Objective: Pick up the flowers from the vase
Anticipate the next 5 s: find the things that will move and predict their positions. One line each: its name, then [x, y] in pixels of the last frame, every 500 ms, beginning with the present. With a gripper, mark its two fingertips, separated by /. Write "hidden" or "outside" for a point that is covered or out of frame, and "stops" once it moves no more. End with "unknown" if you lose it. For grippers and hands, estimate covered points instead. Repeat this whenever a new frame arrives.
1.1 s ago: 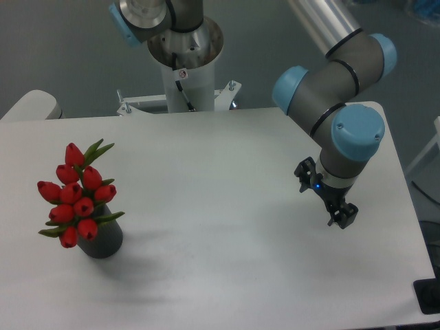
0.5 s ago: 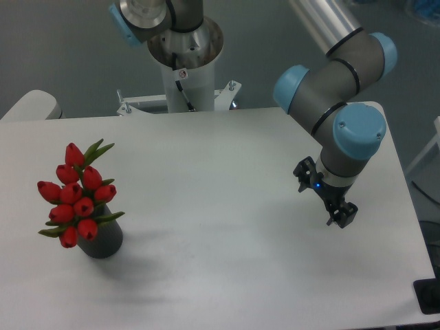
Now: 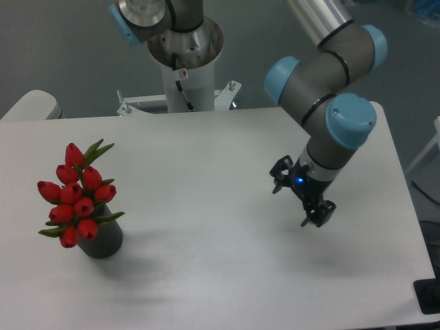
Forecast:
red tulip bouquet: [79, 198] [79, 198] [79, 198] [79, 198] [79, 198] [79, 198] [79, 196] [79, 194] [78, 191] [85, 188] [96, 185]
gripper: [302, 222]/[276, 192] [248, 212]/[222, 181] [185, 200]/[162, 166] [133, 204]/[116, 167] [107, 212]/[93, 173] [97, 218]/[82, 178] [87, 221]/[74, 181] [74, 207]/[72, 201] [73, 199]/[73, 199] [76, 194]/[76, 194] [85, 194]/[85, 194]

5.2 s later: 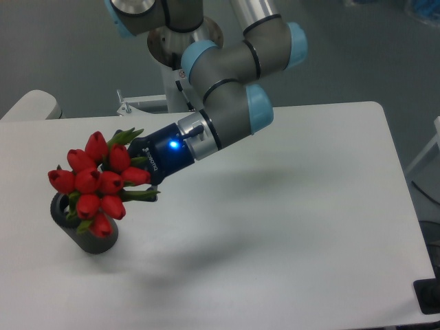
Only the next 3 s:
red tulip bouquet: [99, 184] [122, 178] [165, 173] [213, 187] [257, 214] [263, 221] [253, 224]
gripper: [87, 191]/[87, 191] [105, 187]/[105, 187] [142, 183]/[142, 183] [196, 200]/[196, 200] [246, 221]/[246, 221] [263, 214]/[263, 214] [265, 204]/[265, 204]

